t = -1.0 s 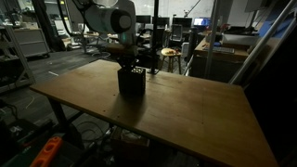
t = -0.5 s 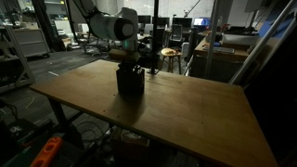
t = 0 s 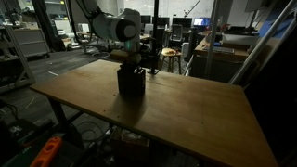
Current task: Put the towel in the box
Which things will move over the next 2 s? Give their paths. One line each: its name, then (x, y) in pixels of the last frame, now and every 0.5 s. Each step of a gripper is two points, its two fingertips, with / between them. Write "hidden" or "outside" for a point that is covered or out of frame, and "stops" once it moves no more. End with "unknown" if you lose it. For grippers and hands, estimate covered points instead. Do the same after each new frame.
gripper: (132, 82)/(130, 82) (131, 82)/(129, 82) (130, 82)/(128, 81) (136, 74)/(135, 73) (140, 63)/(138, 63)

